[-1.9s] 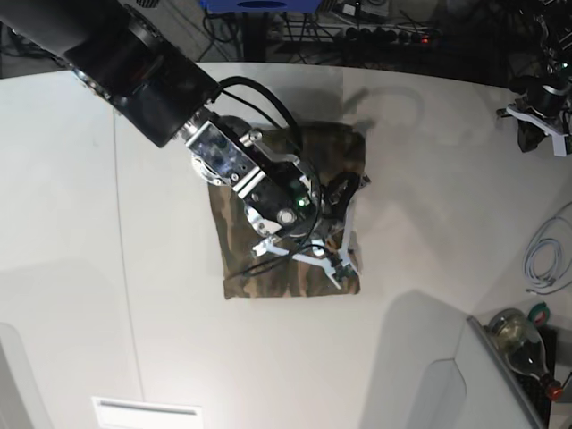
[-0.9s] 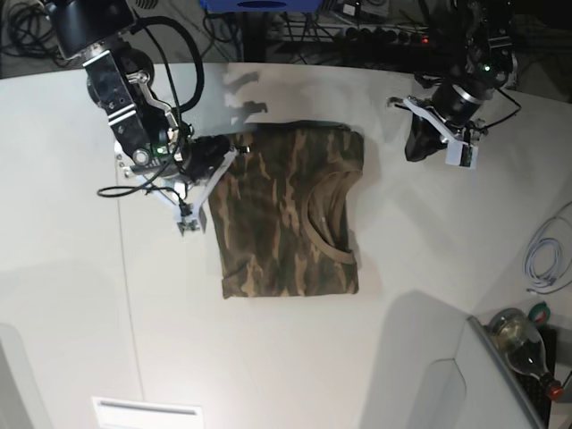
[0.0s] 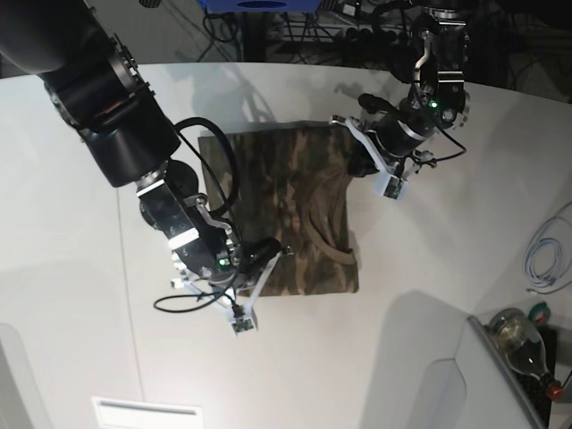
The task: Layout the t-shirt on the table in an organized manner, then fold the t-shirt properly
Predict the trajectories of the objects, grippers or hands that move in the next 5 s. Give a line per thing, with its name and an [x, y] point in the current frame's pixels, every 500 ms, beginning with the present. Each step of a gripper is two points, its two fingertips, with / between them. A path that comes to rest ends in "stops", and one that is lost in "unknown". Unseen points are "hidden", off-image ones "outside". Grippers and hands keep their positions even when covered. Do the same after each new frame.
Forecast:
camouflage t-shirt: [285, 212] [277, 208] [277, 208] [277, 208] [277, 208] [277, 208] [263, 204] [283, 193] [294, 183] [272, 178] [259, 176]
robot's left gripper: [350, 172]/[350, 172] [355, 147]/[355, 147] [485, 120]/[485, 120] [523, 119]/[523, 119] [415, 193]/[399, 188] [359, 205]/[315, 198] [300, 182]/[295, 182] [339, 185]/[336, 183] [351, 213]/[350, 209] [267, 223]/[268, 219] [265, 222]/[266, 218]
robot's right gripper: [244, 287]/[243, 287] [256, 288]/[255, 288] [278, 175]/[271, 179] [346, 151]/[315, 172] [173, 213]/[172, 213] [123, 193]/[123, 193] [78, 192]/[78, 192] [65, 192]/[64, 191] [77, 189]/[77, 189] stops

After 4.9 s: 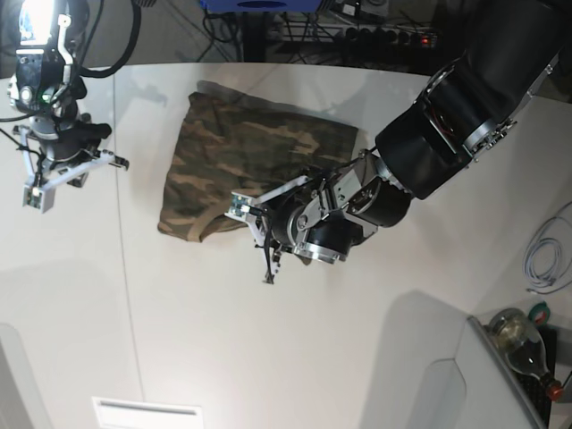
camouflage t-shirt: [258, 175] [263, 178] [262, 179] [259, 183] [257, 189] [257, 189] [258, 188] [261, 182] stops
robot's left gripper: [262, 220]/[263, 217] [270, 228]/[272, 224] [273, 227]/[275, 224] [273, 238]/[276, 231] [267, 266]/[278, 236] [273, 298]/[273, 283] [319, 179]/[319, 179] [318, 147]/[318, 147] [369, 165]/[369, 165] [360, 22]/[360, 22] outside
robot's right gripper: [76, 188]/[76, 188] [76, 193]/[76, 193] [77, 193]/[77, 193] [77, 193]/[77, 193] [78, 196]/[77, 195] [105, 193]/[105, 193] [205, 201]/[205, 201] [204, 167]/[204, 167] [166, 155]/[165, 155] [90, 52]/[90, 52] outside

